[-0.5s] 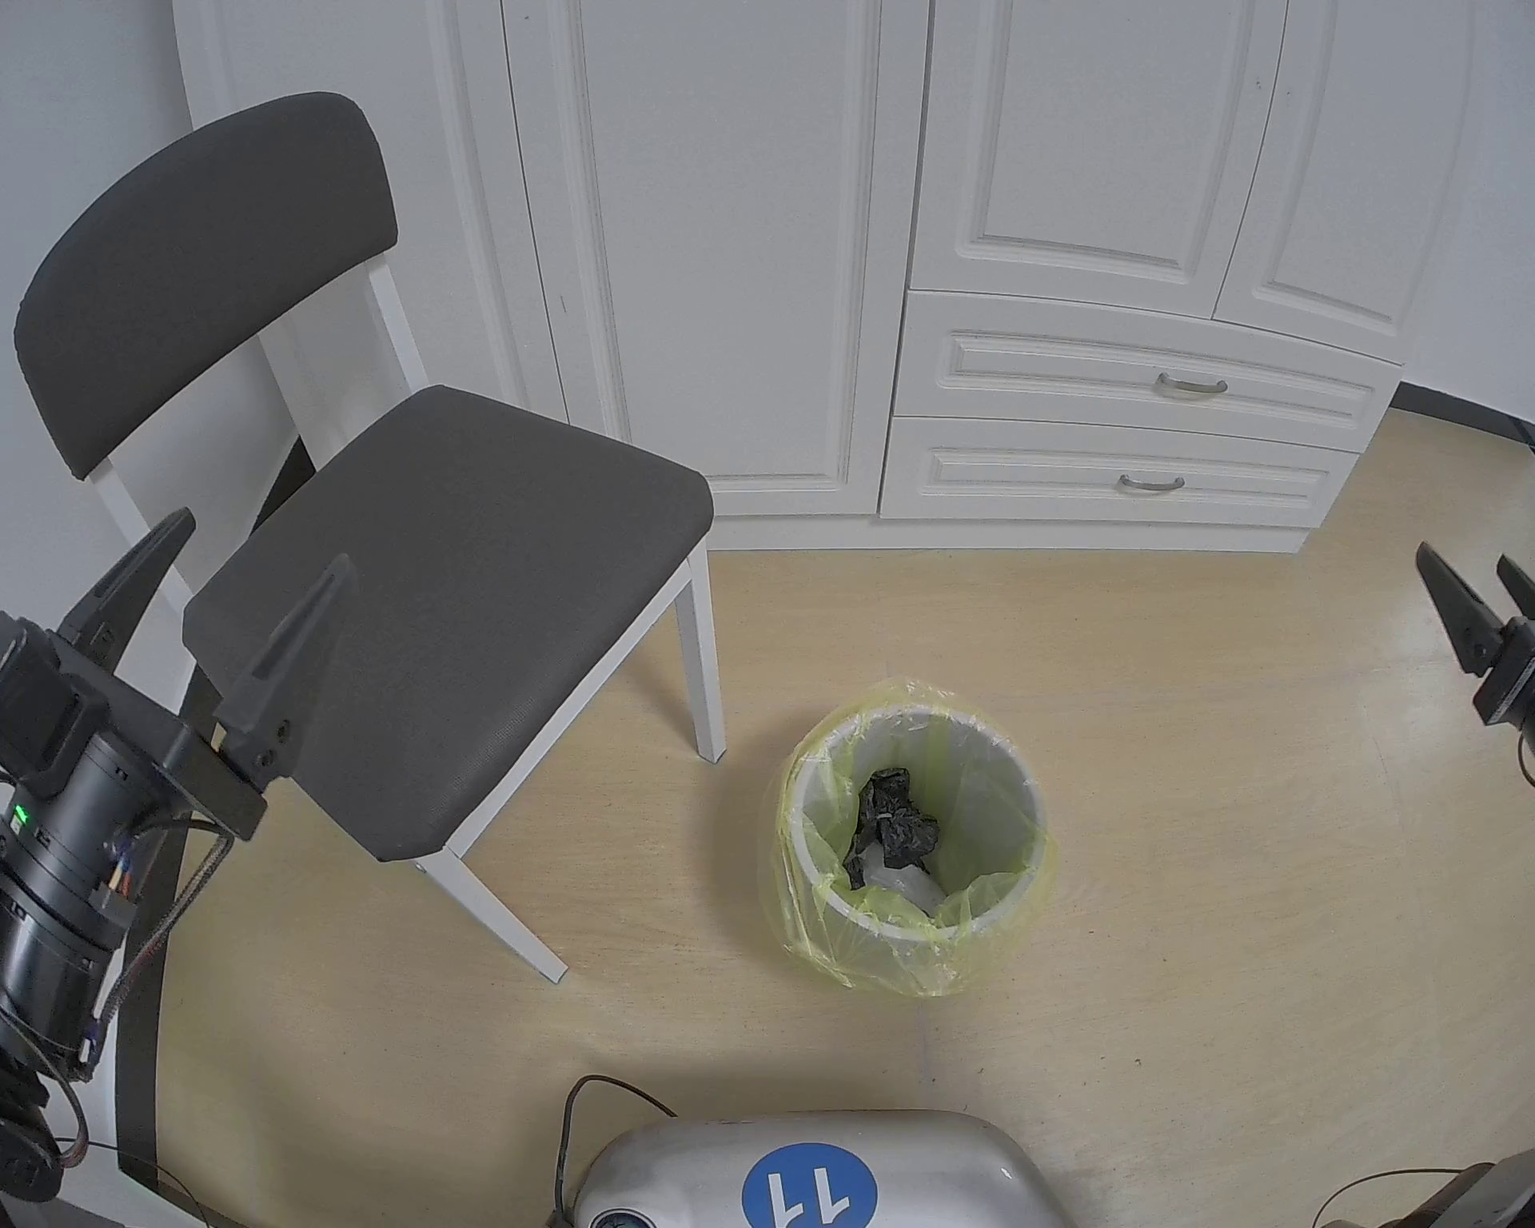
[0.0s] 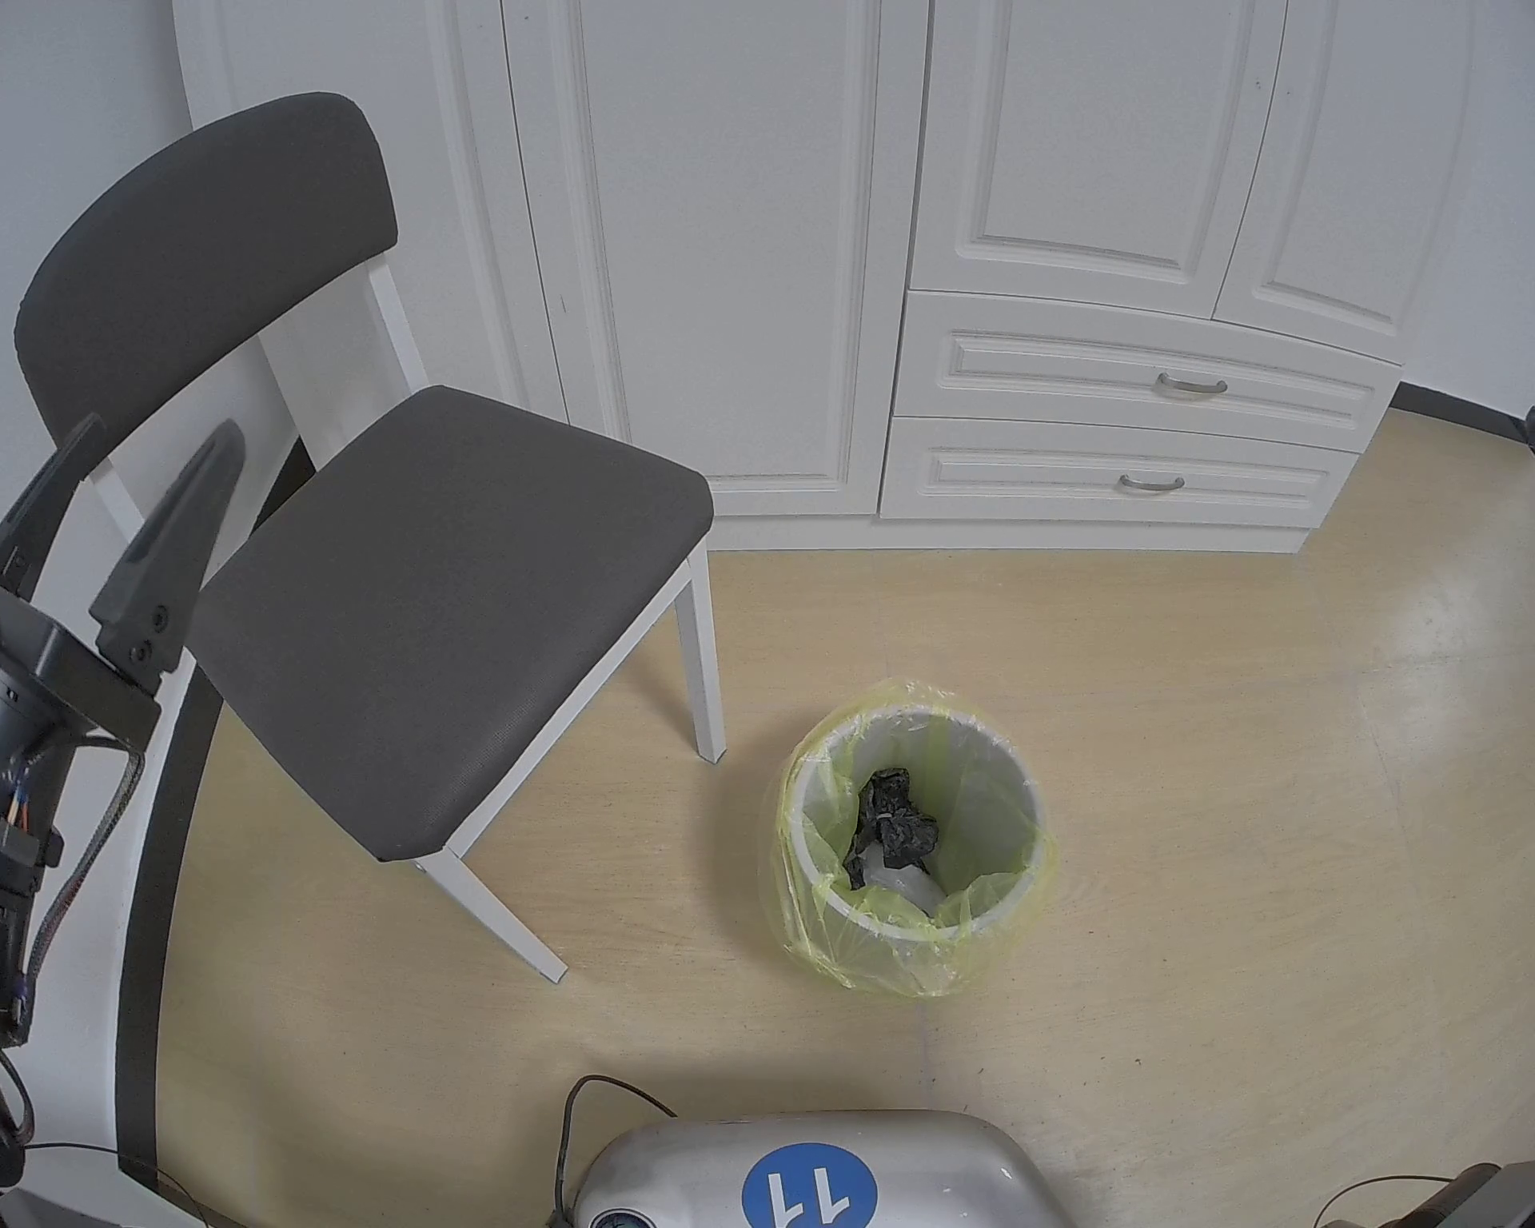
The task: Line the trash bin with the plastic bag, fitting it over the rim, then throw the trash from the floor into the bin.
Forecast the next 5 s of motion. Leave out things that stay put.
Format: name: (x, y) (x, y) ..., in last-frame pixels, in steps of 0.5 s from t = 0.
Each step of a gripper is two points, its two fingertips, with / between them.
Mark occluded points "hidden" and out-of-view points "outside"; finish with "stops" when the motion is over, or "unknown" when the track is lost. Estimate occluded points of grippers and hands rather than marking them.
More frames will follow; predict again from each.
robot's left gripper: (101, 432)/(232, 441) (40, 367)/(156, 345) outside/(71, 320) outside outside outside outside outside outside outside outside

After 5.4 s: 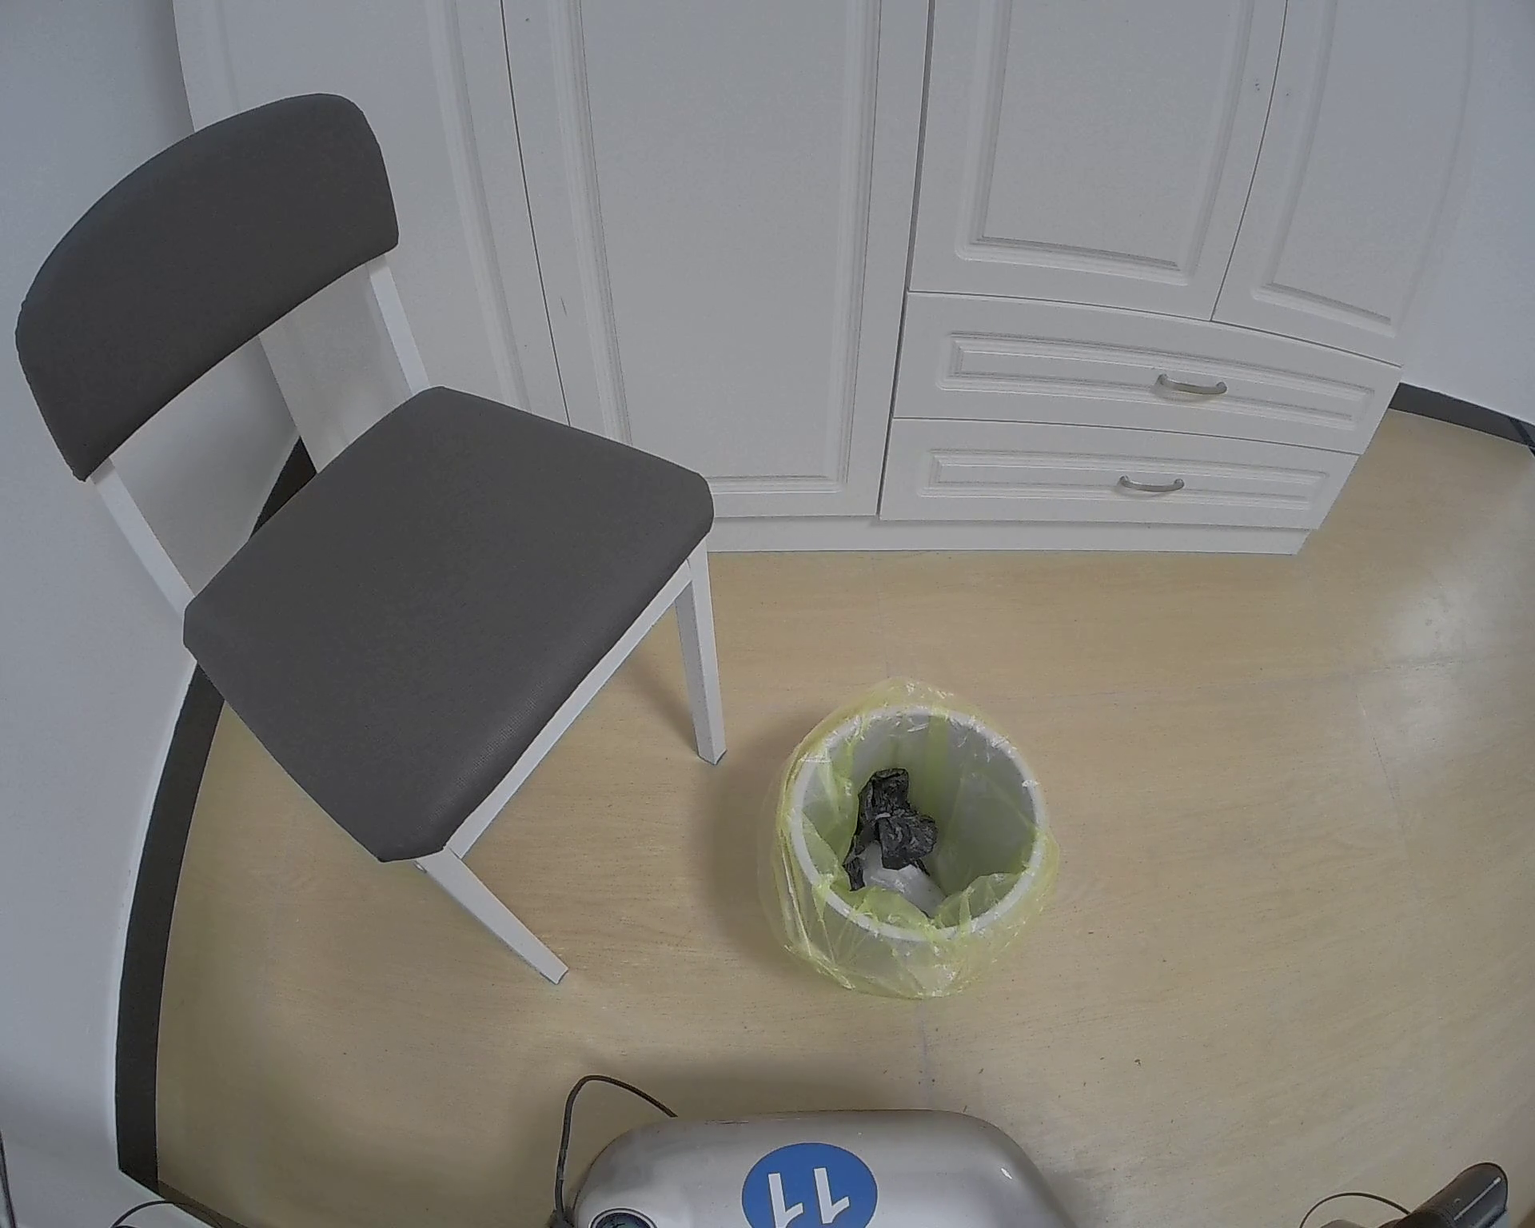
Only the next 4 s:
robot's left gripper: outside outside outside/(36, 976) outside/(96, 1022) (54, 1018)/(168, 1079) (72, 1035)/(185, 1094) stops
robot's right gripper: outside outside outside outside outside (1488, 983)/outside (1438, 1035)/(1516, 982) (1423, 1051)/(1509, 995) (1429, 1044)/(1511, 992)

